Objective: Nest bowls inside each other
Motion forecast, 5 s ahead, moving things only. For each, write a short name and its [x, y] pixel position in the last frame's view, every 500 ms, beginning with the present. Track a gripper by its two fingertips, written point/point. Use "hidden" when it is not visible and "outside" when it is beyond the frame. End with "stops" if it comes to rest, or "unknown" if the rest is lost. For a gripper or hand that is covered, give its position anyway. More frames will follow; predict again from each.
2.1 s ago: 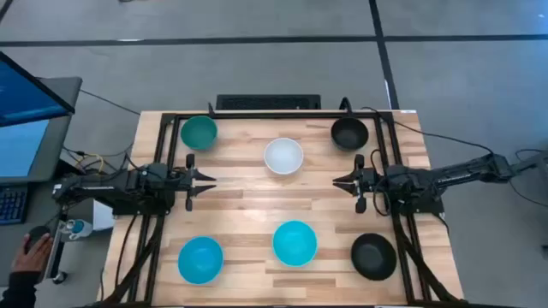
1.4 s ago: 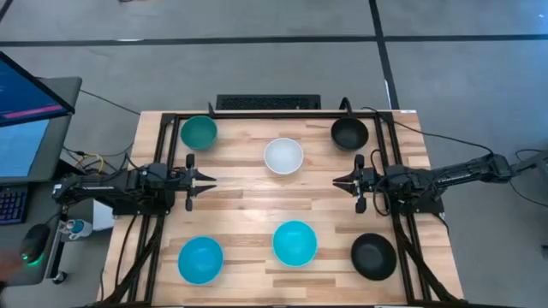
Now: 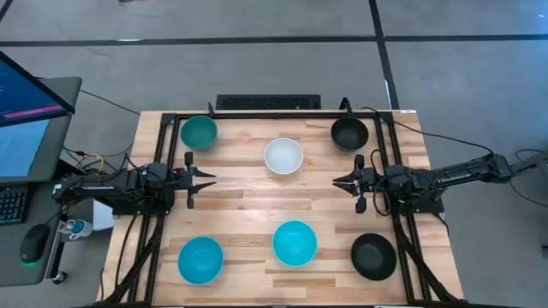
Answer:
robot's left gripper: [216, 178]/[217, 183] [216, 169]/[217, 174] [211, 159]/[211, 163] [207, 149]/[207, 153] [223, 140]/[225, 145] [236, 127]/[237, 133] [256, 116]/[258, 123] [256, 112]/[258, 118] [256, 118]/[257, 124] [260, 119]/[262, 125] [277, 127]/[278, 133]
robot's right gripper: [333, 184]/[333, 180] [333, 183]/[333, 180] [339, 175]/[338, 173] [347, 178]/[346, 175] [357, 163]/[356, 159] [356, 165]/[355, 161] [365, 147]/[366, 143] [375, 148]/[376, 145] [353, 153]/[355, 151] [355, 143]/[357, 141] [347, 155]/[349, 153]

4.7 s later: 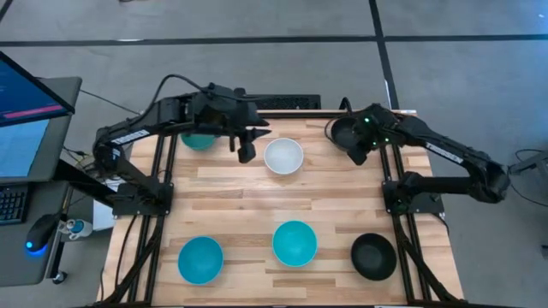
small black bowl: [349, 133] [349, 133] [349, 133] [348, 136] [348, 137] [348, 137] [347, 136] [346, 135] [338, 134] [315, 137] [292, 145]
robot's left gripper: [270, 127]/[271, 133] [274, 122]/[275, 128] [273, 118]/[274, 123] [273, 117]/[274, 123] [273, 117]/[274, 123] [273, 118]/[274, 123] [273, 118]/[274, 123] [273, 117]/[274, 123] [271, 115]/[272, 121] [253, 106]/[254, 112] [223, 114]/[224, 120]
robot's right gripper: [353, 147]/[355, 145] [343, 153]/[345, 151] [345, 147]/[346, 145] [345, 151]/[347, 148] [344, 157]/[345, 154] [343, 152]/[344, 150] [341, 154]/[342, 152] [338, 153]/[339, 151] [336, 152]/[336, 152] [310, 153]/[310, 152] [288, 169]/[288, 168]

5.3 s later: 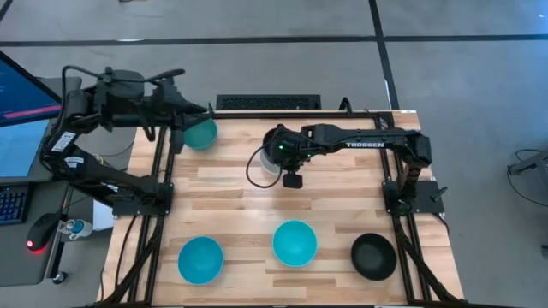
small black bowl: [282, 146] [281, 151] [281, 156] stops
robot's left gripper: [207, 112]/[209, 118] [206, 120]/[207, 125] [201, 119]/[202, 124] [199, 118]/[200, 123] [197, 116]/[199, 121] [189, 107]/[192, 111] [187, 103]/[190, 108] [182, 104]/[186, 108] [182, 104]/[186, 108] [182, 107]/[186, 110] [184, 115]/[188, 119]
robot's right gripper: [281, 166]/[281, 166] [280, 170]/[280, 170] [283, 177]/[283, 174] [280, 175]/[281, 171] [266, 162]/[266, 158] [250, 152]/[250, 147] [239, 161]/[238, 157] [225, 141]/[225, 136] [224, 148]/[224, 144] [236, 148]/[235, 143] [260, 161]/[258, 156]

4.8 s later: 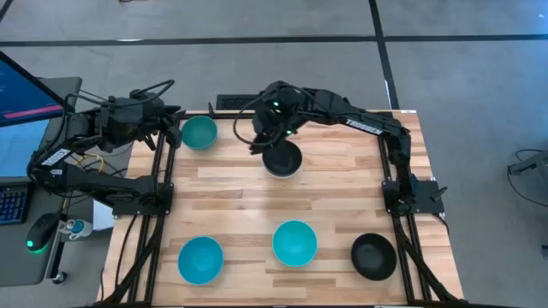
dark green bowl: [199, 133] [199, 133] [199, 133] [199, 133] [199, 133] [199, 133] [199, 132] [204, 134] [218, 130] [231, 126] [252, 125]
robot's left gripper: [181, 108]/[185, 112] [194, 127]/[198, 130] [195, 138]/[198, 140] [201, 141]/[204, 143] [207, 140]/[209, 143] [210, 142]/[212, 145] [211, 143]/[211, 144] [215, 143]/[215, 143] [214, 146]/[214, 146] [228, 131]/[228, 131] [264, 139]/[264, 139]
robot's right gripper: [253, 156]/[252, 151] [261, 151]/[260, 145] [245, 156]/[244, 150] [242, 143]/[243, 137] [242, 141]/[242, 136] [240, 139]/[241, 134] [240, 132]/[240, 126] [247, 137]/[247, 132] [253, 141]/[253, 137] [283, 136]/[282, 133] [315, 130]/[314, 127]

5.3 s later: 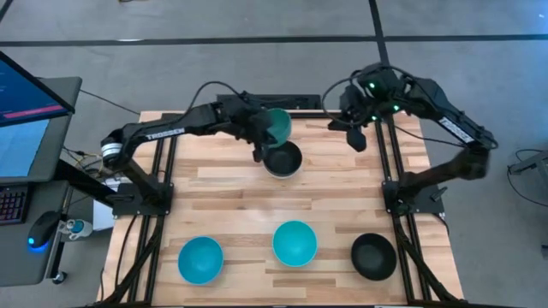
dark green bowl: [271, 128] [276, 139] [280, 150] [283, 156] [286, 159] stops
robot's left gripper: [278, 143]/[278, 143] [284, 157]/[284, 157] [285, 171]/[285, 171] [289, 168]/[289, 168] [294, 173]/[295, 175] [299, 165]/[301, 170] [303, 149]/[304, 156] [298, 145]/[299, 153] [283, 171]/[282, 178] [302, 177]/[301, 185] [246, 148]/[245, 158]
robot's right gripper: [328, 130]/[328, 128] [332, 144]/[332, 142] [330, 143]/[330, 141] [330, 143]/[330, 141] [329, 143]/[330, 141] [329, 143]/[330, 141] [332, 163]/[331, 161] [318, 192]/[317, 190] [319, 201]/[318, 199] [318, 204]/[318, 201] [321, 207]/[321, 205]

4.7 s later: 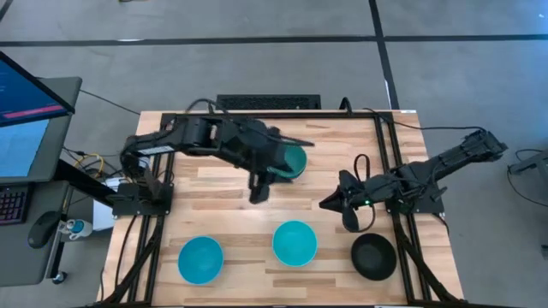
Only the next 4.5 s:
robot's left gripper: [291, 173]/[290, 181] [225, 148]/[224, 157] [229, 181]/[227, 188] [248, 202]/[246, 209] [254, 199]/[251, 205] [247, 205]/[243, 212] [247, 203]/[243, 209] stops
robot's right gripper: [320, 207]/[320, 204] [320, 208]/[320, 206] [320, 206]/[320, 204] [315, 219]/[315, 217] [301, 216]/[302, 215] [299, 226]/[299, 224] [297, 222]/[298, 220] [298, 221]/[298, 219] [293, 226]/[294, 224] [296, 219]/[296, 219]

